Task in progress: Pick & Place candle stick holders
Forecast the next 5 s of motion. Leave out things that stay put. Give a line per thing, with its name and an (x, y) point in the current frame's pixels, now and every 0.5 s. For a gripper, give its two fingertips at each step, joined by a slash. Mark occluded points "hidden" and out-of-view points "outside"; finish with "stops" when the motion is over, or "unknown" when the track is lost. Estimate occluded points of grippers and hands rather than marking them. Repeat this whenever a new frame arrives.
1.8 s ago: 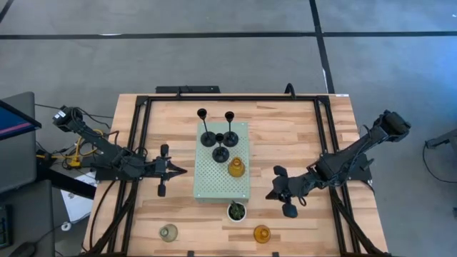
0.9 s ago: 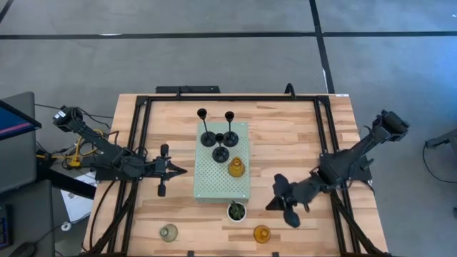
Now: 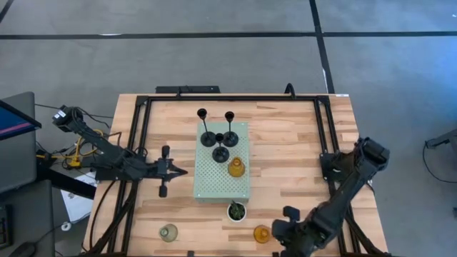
amber glass candle holder: (262, 233) (262, 233) (262, 233) (262, 233) (261, 234) (260, 235) (258, 236) (258, 237) (255, 233) (248, 221) (237, 210)
robot's left gripper: (187, 172)/(187, 172) (189, 175)/(189, 175) (190, 175)/(190, 175) (190, 175)/(190, 175) (190, 175)/(190, 175) (190, 175)/(190, 175) (190, 175)/(190, 175) (190, 175)/(190, 175) (190, 176)/(190, 176) (190, 182)/(190, 182) (190, 182)/(190, 182)
robot's right gripper: (277, 240)/(277, 240) (283, 232)/(283, 232) (278, 232)/(278, 232) (272, 235)/(272, 227) (264, 238)/(264, 222) (259, 241)/(258, 225) (255, 243)/(254, 229) (254, 241)/(253, 235) (254, 233)/(253, 227) (247, 219)/(246, 212) (237, 210)/(236, 203)

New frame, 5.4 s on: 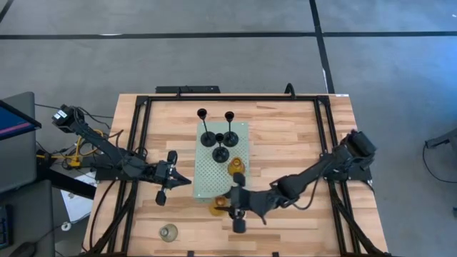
amber glass candle holder: (218, 206) (210, 190) (213, 188) (216, 186) (215, 188) (215, 187) stops
robot's right gripper: (215, 207)/(216, 200) (206, 192)/(207, 185) (211, 187)/(213, 182) (210, 190)/(213, 179) (210, 192)/(212, 183) (209, 189)/(212, 179) (208, 189)/(212, 176) (211, 186)/(214, 172) (223, 201)/(223, 193) (215, 203)/(215, 203) (212, 189)/(212, 189)

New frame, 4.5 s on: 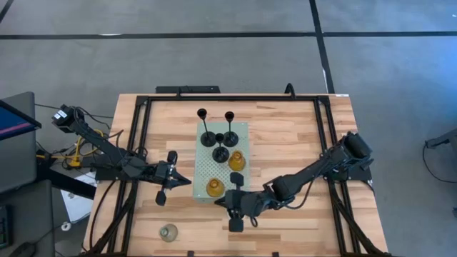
amber glass candle holder: (215, 187) (213, 184) (211, 174) (211, 169) (211, 169) (211, 169) (211, 166) stops
robot's left gripper: (190, 182)/(190, 182) (190, 182)/(190, 183) (190, 182)/(190, 183) (190, 185)/(190, 185) (207, 195)/(207, 196) (214, 176)/(214, 176) (215, 167)/(215, 167) (210, 171)/(210, 171) (196, 182)/(196, 182) (192, 185)/(192, 185) (187, 176)/(187, 176)
robot's right gripper: (215, 203)/(215, 203) (212, 189)/(212, 189) (209, 175)/(209, 175) (218, 191)/(218, 191) (245, 179)/(245, 179) (256, 176)/(256, 176) (256, 176)/(256, 176) (260, 169)/(260, 169) (262, 156)/(262, 156) (265, 155)/(265, 155) (257, 145)/(257, 145)

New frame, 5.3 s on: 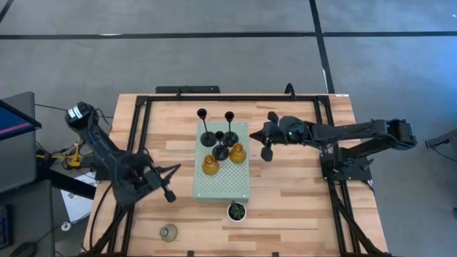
amber glass candle holder: (238, 153) (238, 153) (238, 153) (237, 156) (236, 157) (236, 154) (236, 152) (236, 152) (236, 153) (236, 158) (237, 164)
robot's right gripper: (249, 136)/(249, 136) (239, 141)/(239, 141) (238, 146)/(238, 146) (239, 152)/(239, 152) (241, 158)/(241, 158) (240, 146)/(240, 146) (239, 138)/(239, 138) (232, 139)/(232, 139) (231, 144)/(231, 144) (233, 151)/(233, 151) (234, 159)/(234, 159)

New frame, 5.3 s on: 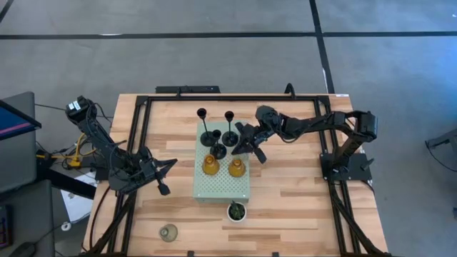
robot's left gripper: (176, 159)/(176, 159) (179, 167)/(179, 167) (181, 177)/(181, 177) (181, 177)/(181, 177) (181, 177)/(181, 177) (178, 182)/(178, 182) (177, 174)/(177, 175) (194, 163)/(194, 163) (202, 153)/(202, 153) (208, 150)/(208, 150) (214, 152)/(214, 152)
robot's right gripper: (231, 154)/(231, 154) (238, 139)/(238, 139) (251, 152)/(251, 152) (250, 153)/(250, 153) (249, 141)/(249, 141) (249, 149)/(249, 149) (247, 153)/(247, 153) stops

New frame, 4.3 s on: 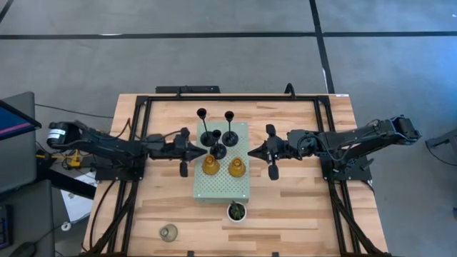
robot's left gripper: (207, 151)/(207, 151) (212, 151)/(212, 151) (214, 155)/(214, 155) (214, 158)/(214, 158) (213, 159)/(213, 159) (202, 152)/(202, 152) (197, 151)/(197, 151) stops
robot's right gripper: (248, 154)/(248, 154) (248, 154)/(248, 154) (248, 155)/(248, 155) (248, 155)/(248, 155) (248, 152)/(248, 152) (247, 142)/(247, 142) (240, 132)/(240, 132) (239, 131)/(240, 124) (230, 129)/(231, 123) (226, 125)/(226, 122) (227, 125)/(227, 125)

